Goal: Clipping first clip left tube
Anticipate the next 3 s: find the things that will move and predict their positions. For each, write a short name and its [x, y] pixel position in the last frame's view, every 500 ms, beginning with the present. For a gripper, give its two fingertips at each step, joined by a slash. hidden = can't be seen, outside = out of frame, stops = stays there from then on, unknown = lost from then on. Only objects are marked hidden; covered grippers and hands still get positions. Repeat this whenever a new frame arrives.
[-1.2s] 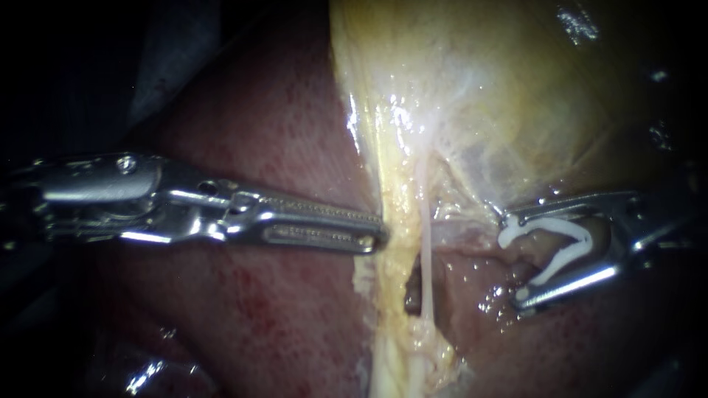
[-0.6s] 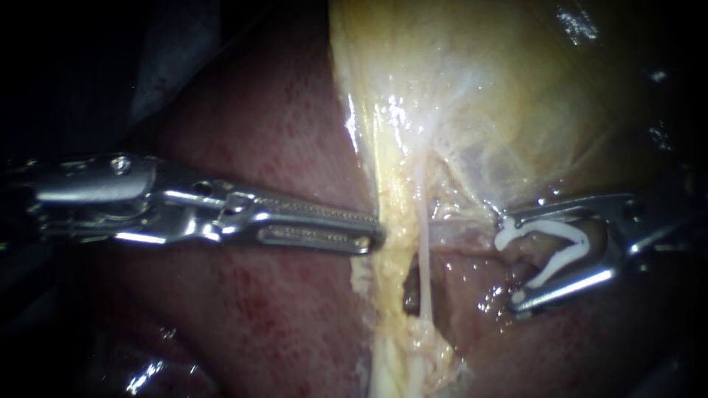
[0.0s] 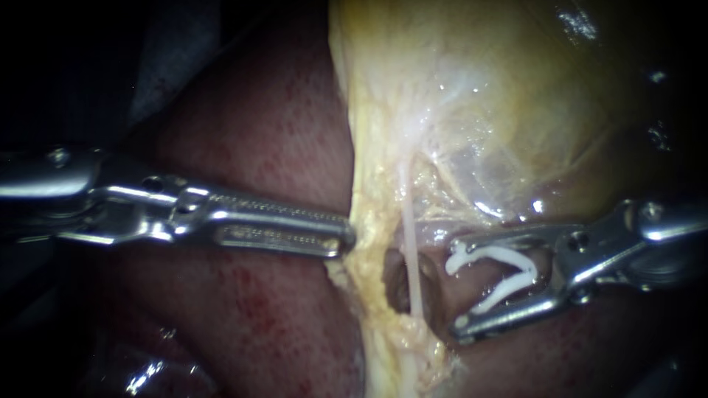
white surgical clip: [492, 283] [446, 301] [420, 313] [395, 326] [374, 331] [362, 325] [352, 320]
right gripper: [451, 248]/[455, 333] [410, 266]/[402, 343] [390, 282]/[378, 355] [369, 297]/[354, 367] [349, 308]/[335, 367] [332, 313]/[324, 351] [319, 317]/[315, 338]

